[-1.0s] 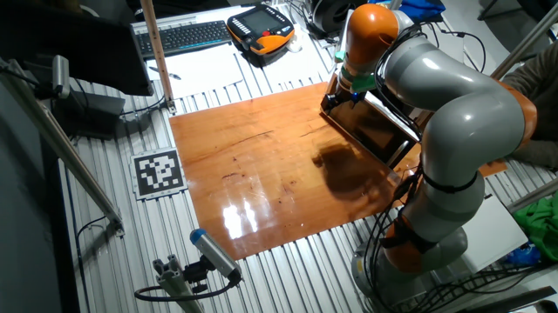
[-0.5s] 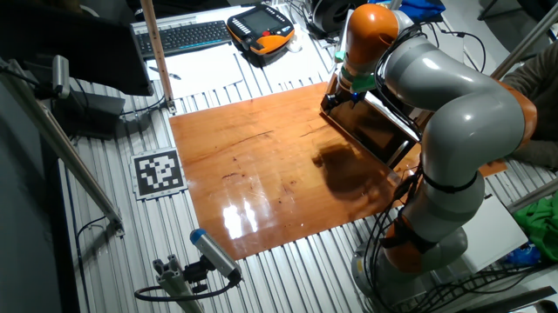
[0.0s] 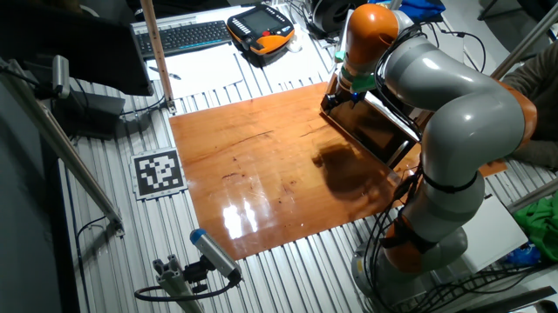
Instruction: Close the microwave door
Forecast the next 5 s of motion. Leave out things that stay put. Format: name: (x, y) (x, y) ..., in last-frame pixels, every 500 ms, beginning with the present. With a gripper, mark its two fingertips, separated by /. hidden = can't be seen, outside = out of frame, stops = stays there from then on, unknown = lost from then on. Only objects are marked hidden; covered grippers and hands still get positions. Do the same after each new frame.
microwave door with dark window: (367, 121) (367, 121) (367, 121) (367, 121) (367, 121) (367, 121) (367, 121) (367, 121) (370, 117) (373, 110) (376, 105)
gripper: (327, 112)/(349, 106) (330, 113)/(346, 107) (335, 113)/(342, 109) (338, 111)/(338, 111) (338, 111)/(338, 111) (338, 111)/(338, 111) (347, 112)/(347, 112) (366, 122)/(366, 122) (382, 120)/(382, 120) (391, 109)/(391, 109) (394, 100)/(394, 100)

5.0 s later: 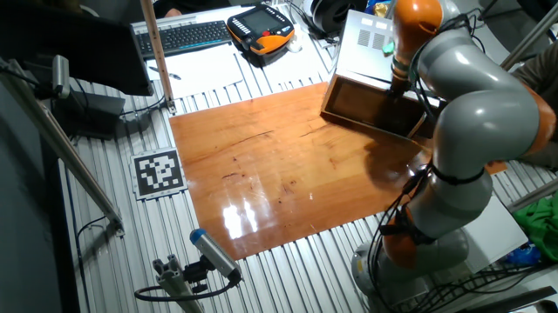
gripper: (394, 100)/(394, 100) (390, 97)/(390, 97) (386, 94)/(386, 94) (395, 98)/(395, 98) (401, 100)/(401, 100) (398, 98)/(398, 98) (397, 99)/(397, 99) (400, 92)/(400, 92) (397, 95)/(397, 95) (389, 108)/(389, 108) (379, 116)/(379, 116)

